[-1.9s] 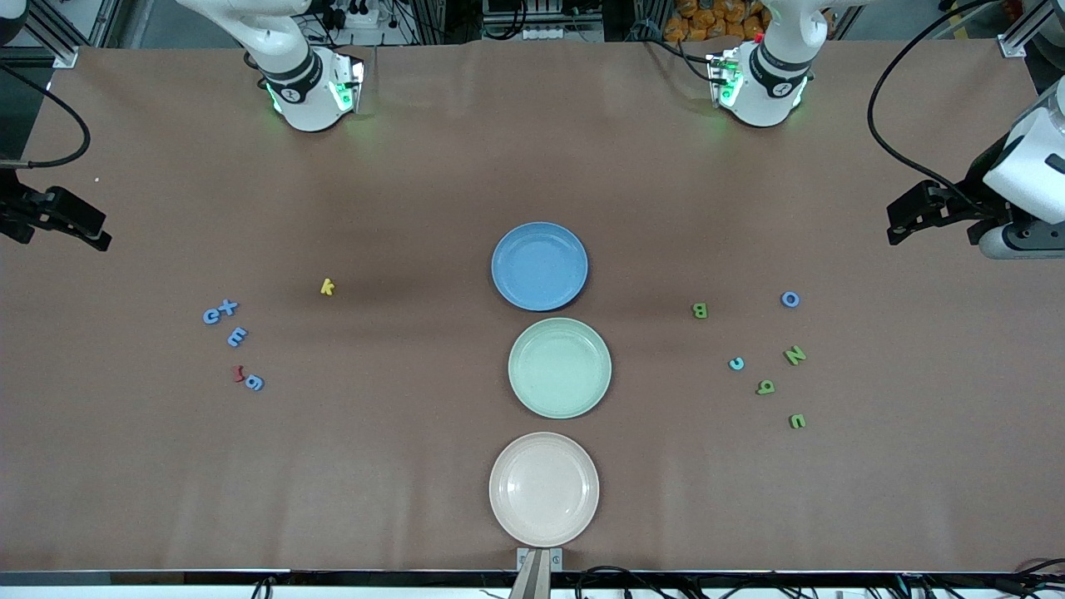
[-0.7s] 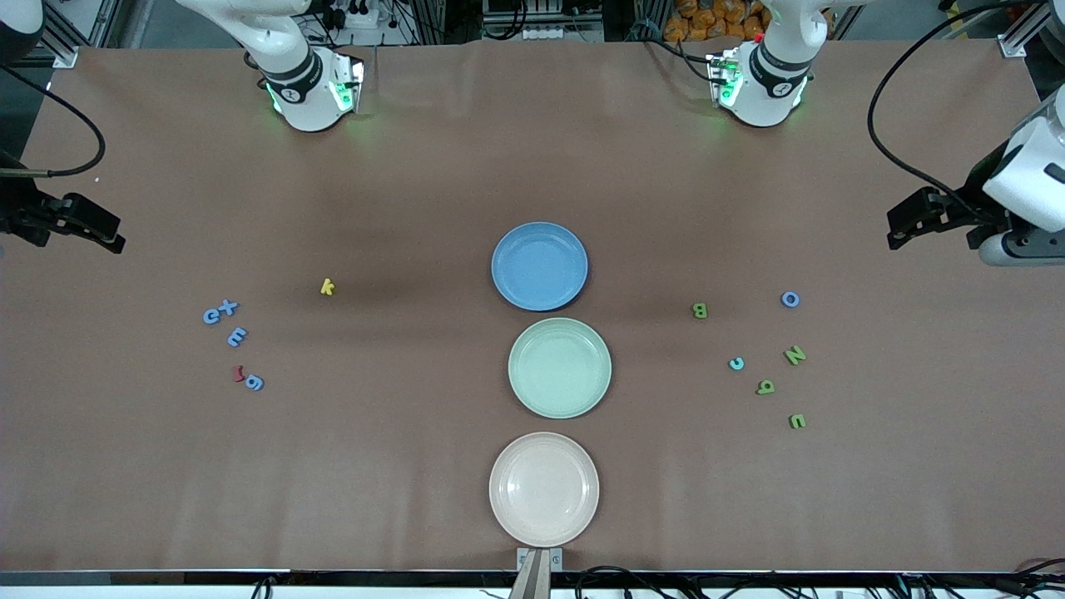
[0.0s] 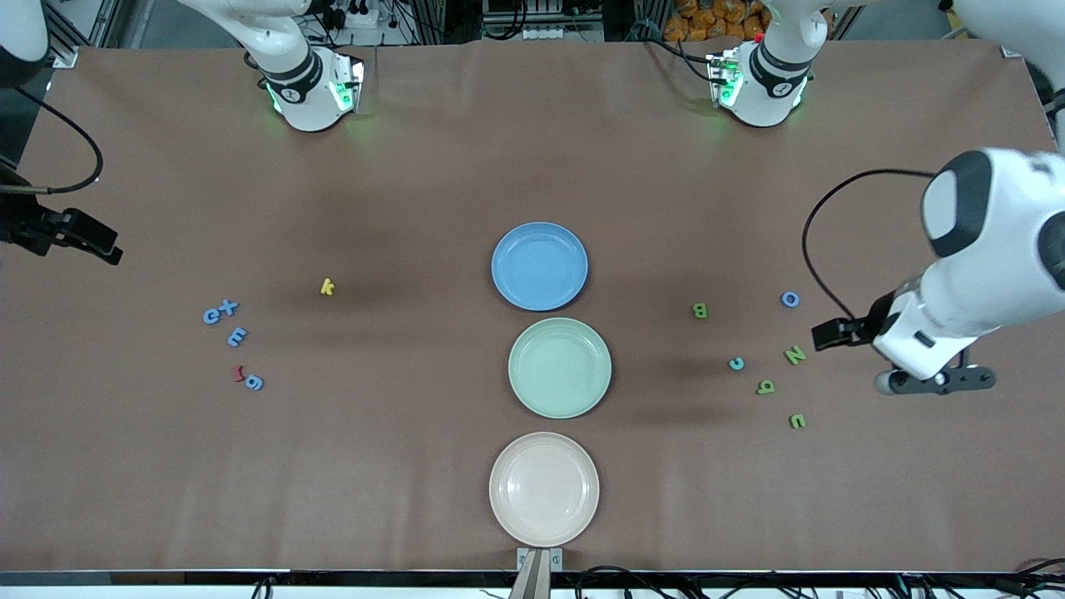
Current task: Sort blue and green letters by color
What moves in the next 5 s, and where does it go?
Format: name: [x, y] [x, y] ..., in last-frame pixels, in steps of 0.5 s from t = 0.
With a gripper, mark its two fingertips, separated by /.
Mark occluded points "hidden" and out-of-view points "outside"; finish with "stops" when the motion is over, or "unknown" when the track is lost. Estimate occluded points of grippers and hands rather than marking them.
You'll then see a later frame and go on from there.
robot's left gripper: [820, 345]/[876, 341] [784, 369]/[836, 368] [770, 381]/[818, 380] [764, 386]/[810, 383] [752, 390]/[796, 387] [748, 391]/[788, 388] [747, 390]/[785, 387] [749, 390]/[780, 387] [756, 391]/[773, 390] [720, 388]/[737, 386] [634, 368]/[651, 364]
robot's right gripper: [53, 251]/[118, 259] [86, 270]/[132, 294] [132, 278]/[143, 320] [170, 285]/[174, 326] [198, 296]/[202, 334] [208, 299]/[213, 336] [215, 302]/[220, 327] [212, 309]/[216, 322] [203, 313]/[209, 326] [247, 327]/[257, 338] [349, 317]/[363, 323]

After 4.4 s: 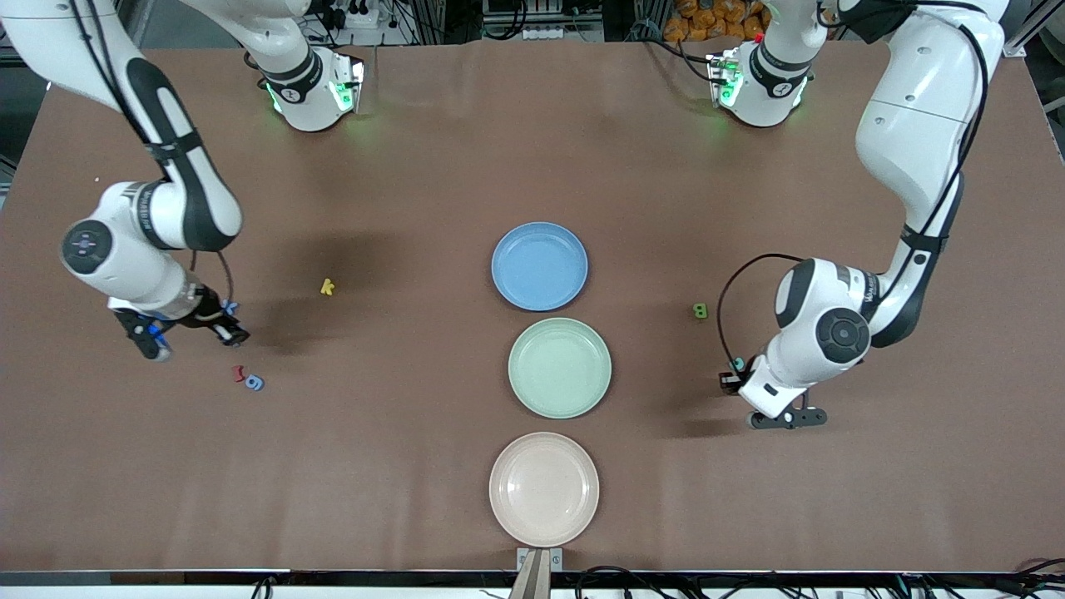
robot's left gripper: [729, 390]/[746, 388] [646, 371]/[663, 368] [572, 355]/[589, 351] [555, 364]/[589, 357] [658, 393]/[707, 388] [766, 400]/[815, 399] [786, 402]/[833, 402] [776, 407]/[817, 408] [784, 414]/[823, 416] [787, 419]/[819, 421] [786, 423]/[812, 425]
robot's right gripper: [236, 325]/[245, 336] [336, 321]/[350, 328] [434, 289]/[449, 293] [511, 264]/[526, 266] [506, 252]/[539, 261] [428, 278]/[468, 298] [307, 326]/[349, 345] [210, 323]/[251, 337] [187, 300]/[223, 316] [209, 297]/[243, 312] [221, 298]/[246, 310]

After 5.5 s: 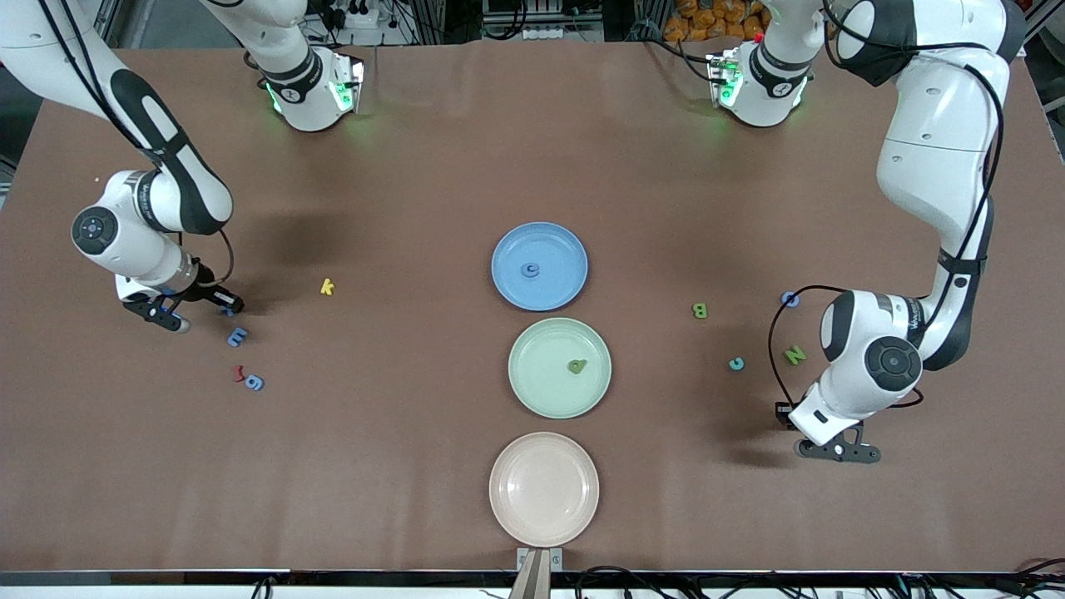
blue letter X: [228, 306] [240, 305] [328, 292] [417, 280] [463, 276] [502, 273] stops
robot's left gripper: [792, 425]/[805, 426] [772, 424]/[786, 425] [676, 394]/[689, 394] [584, 367]/[597, 367] [549, 357]/[561, 356] [537, 362]/[578, 359] [648, 382]/[697, 379] [756, 363]/[803, 363] [770, 356]/[810, 353] [779, 356]/[814, 347] [779, 357]/[810, 347]
robot's right gripper: [227, 301]/[239, 307] [236, 299]/[249, 305] [322, 298]/[336, 305] [415, 275]/[429, 281] [491, 265]/[505, 272] [505, 249]/[536, 266] [456, 270]/[495, 287] [347, 315]/[380, 342] [243, 325]/[272, 355] [200, 319]/[233, 343] [220, 315]/[251, 337]

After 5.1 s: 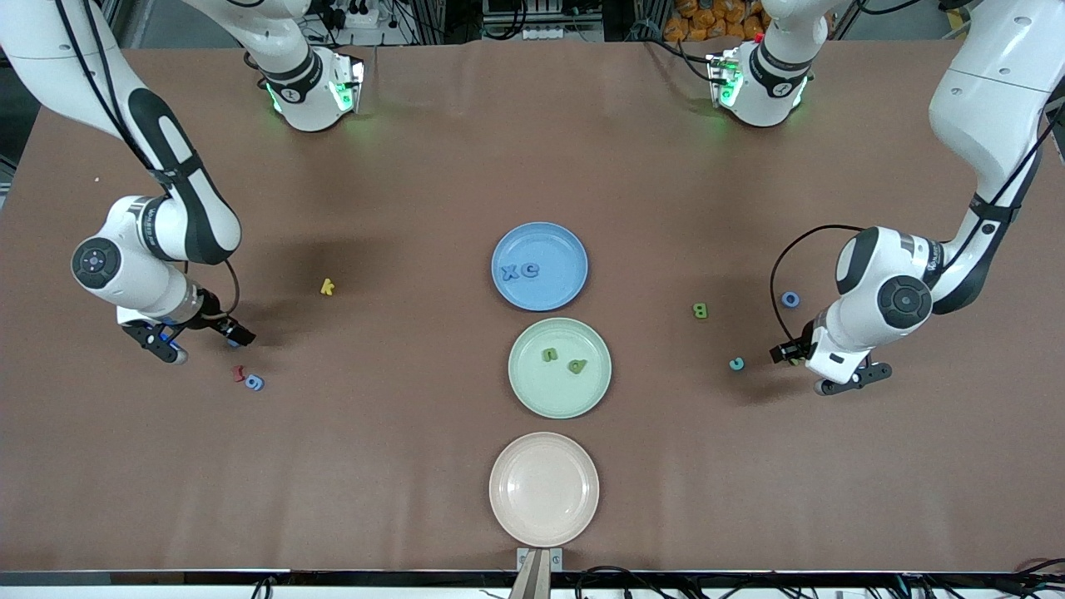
blue letter E: [236, 336] [236, 336] [236, 336] [256, 334] [321, 322] [404, 296] hidden hidden hidden [527, 246] [527, 246]
green letter N: [795, 354] [795, 354] [795, 354] hidden hidden hidden hidden hidden [567, 344] stops
robot's left gripper: [780, 357]/[811, 347] [783, 358]/[809, 349] [789, 358]/[803, 355] [748, 365]/[764, 363] [675, 350]/[692, 351] [597, 330]/[613, 330] [570, 336]/[585, 336] [550, 339]/[580, 339] [572, 360]/[618, 356] [631, 360]/[679, 356] [664, 342]/[709, 339]
robot's right gripper: [219, 316]/[250, 338] [223, 321]/[252, 344] [234, 332]/[243, 339] [239, 332]/[249, 338] [323, 317]/[335, 321] [418, 284]/[430, 286] [487, 270]/[499, 272] [518, 260]/[529, 263] [507, 249]/[538, 260] [442, 283]/[481, 301] [320, 336]/[358, 359]

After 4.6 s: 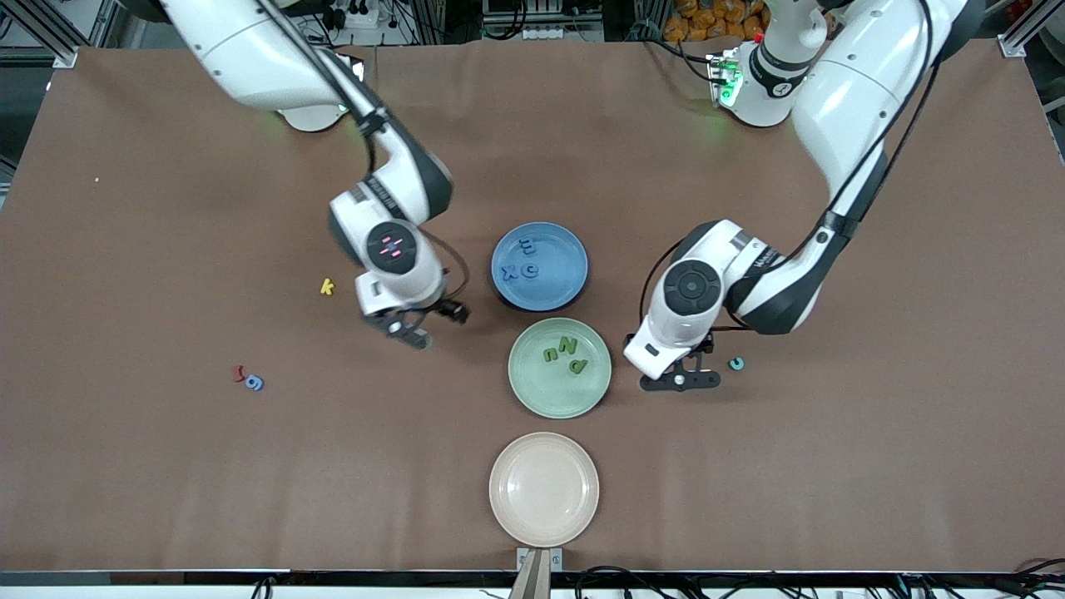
robot's left gripper: [641, 356]/[688, 352] [665, 338]/[710, 335] [677, 322]/[718, 320] [688, 315]/[724, 312] [687, 311]/[713, 308] [692, 309]/[707, 308] [690, 312]/[702, 311] [646, 334]/[659, 335] [578, 341]/[592, 343] [564, 355]/[586, 358] [559, 359]/[605, 365]
robot's right gripper: [412, 297]/[452, 317] [294, 345]/[331, 369] [238, 359]/[263, 394] [220, 371]/[217, 416] [231, 366]/[224, 410] [242, 365]/[235, 408] [255, 358]/[249, 399] [259, 357]/[253, 399] [259, 377]/[256, 396] [258, 380]/[256, 394] [266, 381]/[265, 395]

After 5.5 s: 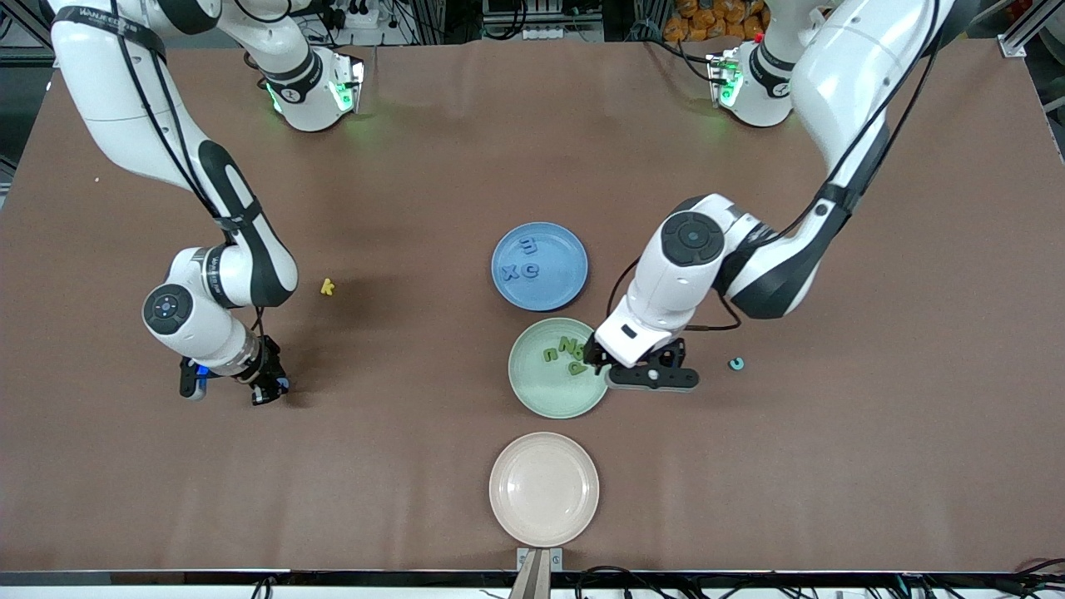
blue lowercase letter g: [280, 383] [288, 379] [308, 375] [360, 360] [446, 324] [520, 280] [554, 249] stops
robot's left gripper: [598, 372]/[649, 374] [673, 379]/[729, 373] [761, 364]/[823, 362] [861, 321]/[930, 323] [903, 273]/[978, 273] [914, 247]/[991, 247] [919, 240]/[996, 240] [911, 238]/[986, 239] [911, 238]/[985, 239] [905, 238]/[978, 240] [896, 237]/[969, 240]
robot's right gripper: [282, 378]/[282, 391] [288, 375]/[288, 388] [307, 371]/[308, 384] [356, 358]/[359, 371] [444, 325]/[449, 337] [525, 273]/[532, 284] [546, 246]/[555, 257] [529, 241]/[554, 272] [444, 292]/[472, 325] [293, 347]/[331, 373] [150, 349]/[198, 366]

